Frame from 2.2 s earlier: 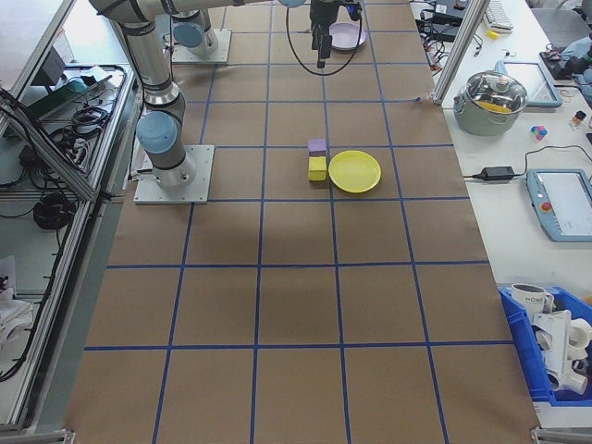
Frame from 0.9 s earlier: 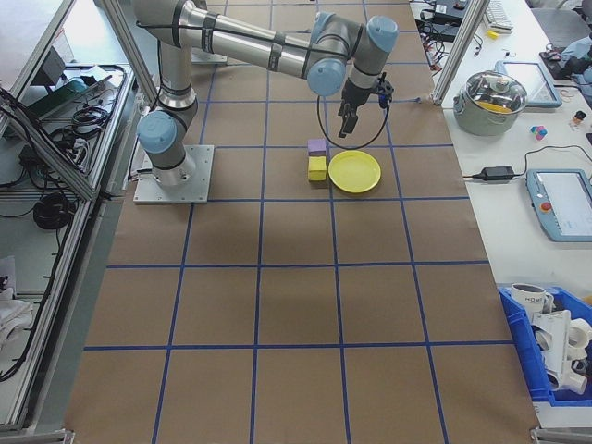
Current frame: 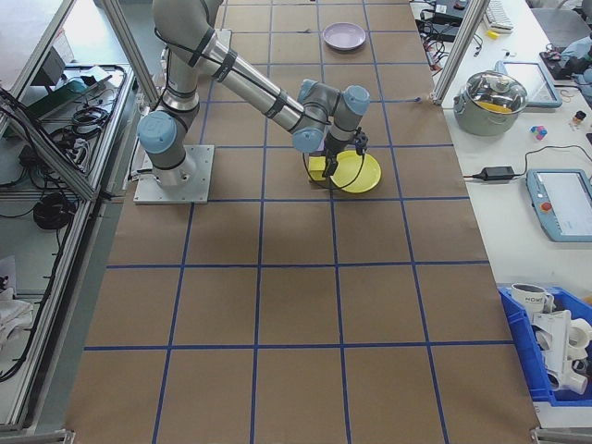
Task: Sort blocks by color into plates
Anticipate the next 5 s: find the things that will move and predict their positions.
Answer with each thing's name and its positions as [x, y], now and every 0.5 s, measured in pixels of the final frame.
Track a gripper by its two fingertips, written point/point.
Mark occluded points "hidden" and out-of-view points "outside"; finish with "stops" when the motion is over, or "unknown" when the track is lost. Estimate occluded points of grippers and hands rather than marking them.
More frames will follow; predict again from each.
yellow block: [317, 168] [324, 165] [332, 161] [339, 160] [347, 164] [355, 168] stops
purple block: [317, 150] [317, 150] [317, 150] [317, 150] [317, 150] [317, 150] [317, 150] [317, 150] [317, 150] [317, 150] [315, 127]
left gripper: [325, 177]/[331, 172] [331, 173]/[338, 168] [338, 169]/[346, 164] [345, 167]/[353, 163] [353, 169]/[361, 165] [361, 171]/[370, 167] [353, 162]/[361, 158] [335, 147]/[343, 143] [327, 151]/[335, 147] [320, 156]/[328, 153] [316, 136]/[323, 132]

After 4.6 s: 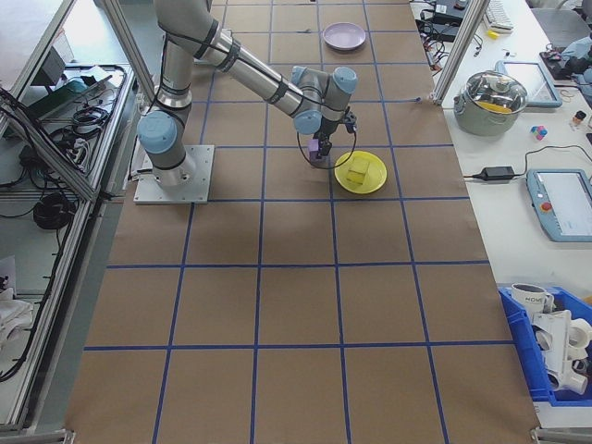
purple block: [317, 150] [314, 118] [311, 86] [309, 73] stops
left gripper: [318, 158]/[326, 154] [315, 126]/[321, 123] [311, 94]/[317, 91] [309, 80]/[315, 77] [308, 81]/[313, 78] [316, 89]/[321, 85] [323, 95]/[329, 90] [320, 88]/[325, 83] [317, 81]/[321, 77] [314, 75]/[317, 71] [313, 75]/[316, 71]

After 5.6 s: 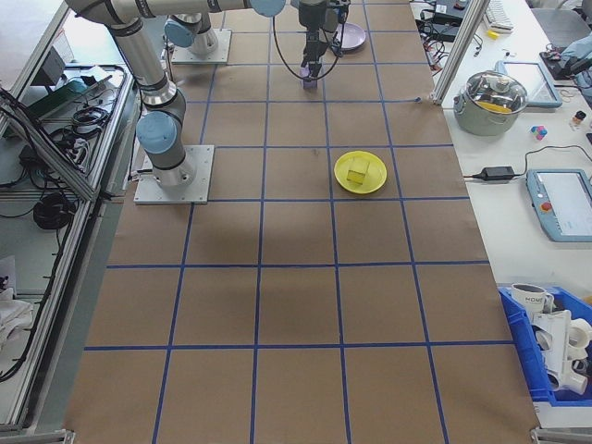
purple block: [310, 77] [309, 76] [312, 66] [323, 33] [329, 27] [334, 27] [340, 27] [342, 29] [344, 32] stops
right gripper: [304, 73]/[315, 76] [306, 74]/[317, 75] [311, 65]/[320, 66] [321, 34]/[328, 33] [327, 29]/[334, 27] [333, 29]/[339, 26] [339, 30]/[344, 26] stops

